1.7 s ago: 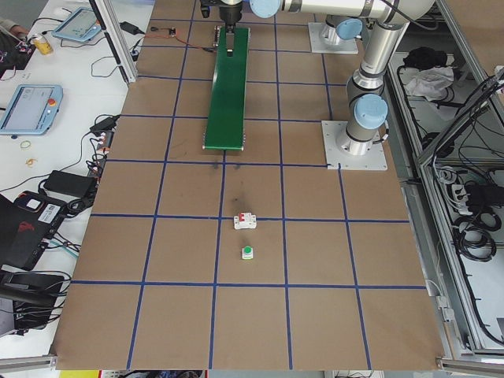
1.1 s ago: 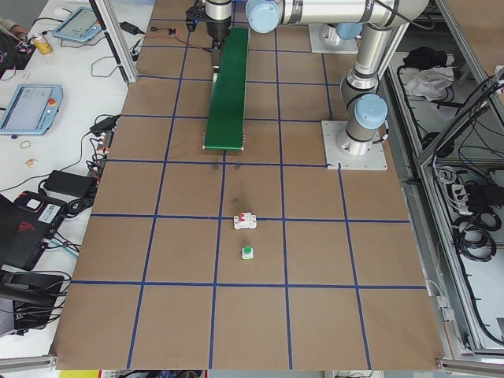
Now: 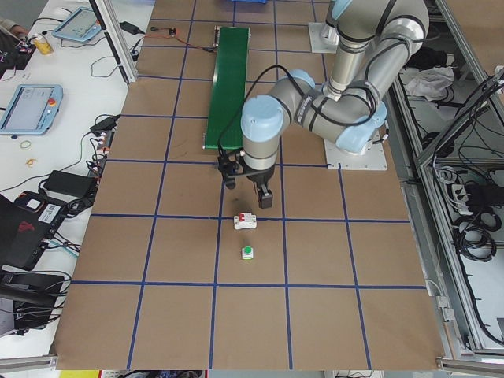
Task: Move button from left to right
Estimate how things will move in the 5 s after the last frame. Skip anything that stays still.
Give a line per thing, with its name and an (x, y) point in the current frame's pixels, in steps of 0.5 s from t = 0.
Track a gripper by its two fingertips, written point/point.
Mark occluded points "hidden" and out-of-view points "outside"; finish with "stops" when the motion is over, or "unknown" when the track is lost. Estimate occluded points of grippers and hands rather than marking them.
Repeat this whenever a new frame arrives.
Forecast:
green push button with white base: (247, 253) (247, 253) (247, 253) (247, 253) (247, 253) (247, 253) (247, 253) (247, 253) (246, 264) (247, 262) (242, 237)
robot's left gripper: (263, 209)/(254, 183) (257, 267)/(251, 238) (236, 255)/(234, 227) (231, 262)/(230, 235) (235, 265)/(234, 239) (239, 266)/(237, 240) (243, 269)/(241, 243) (245, 266)/(244, 250) (248, 264)/(247, 252) (249, 258)/(249, 255) (251, 249)/(250, 246)

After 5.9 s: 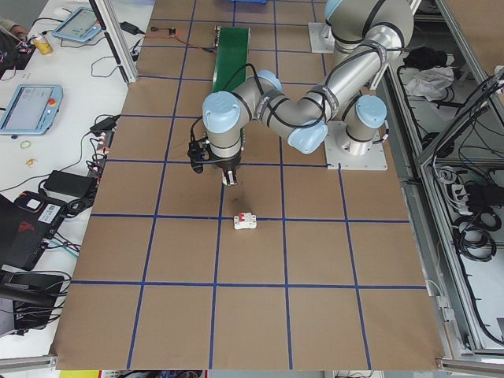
green push button with white base: (229, 178) (224, 150) (221, 123) (222, 107) (221, 103) (226, 112) (230, 121) (224, 122) stops
robot's left gripper: (230, 180)/(230, 177) (226, 154)/(226, 152) (224, 127)/(223, 125) (228, 107)/(226, 106) (225, 105)/(223, 103) (226, 115)/(222, 114) (233, 122)/(229, 122) (229, 122)/(223, 122) (225, 121)/(218, 121) (226, 121)/(217, 120) (232, 120)/(212, 120)

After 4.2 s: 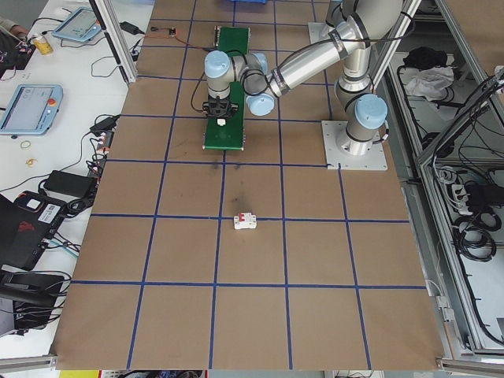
green push button with white base: (221, 121) (222, 122) hidden hidden hidden hidden hidden hidden (229, 51) (230, 46) (230, 39)
robot's left gripper: (226, 121)/(217, 120) (227, 121)/(217, 121) (233, 121)/(212, 120) (234, 122)/(213, 121) (233, 120)/(213, 116) (231, 122)/(213, 112) (228, 122)/(215, 108) (227, 96)/(218, 81) (238, 54)/(231, 40) (242, 48)/(235, 34) (244, 45)/(237, 31)
robot's right gripper: outside outside outside outside outside (240, 7)/outside (227, 27)/(228, 15) (225, 34)/(228, 25) (223, 42)/(227, 35) (226, 51)/(227, 46) (231, 47)/(231, 47)

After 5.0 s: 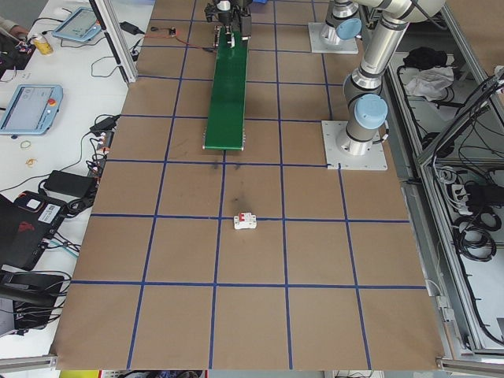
robot's right gripper: (231, 47)/(231, 47) (228, 24)/(228, 24) outside outside outside outside outside outside outside outside outside

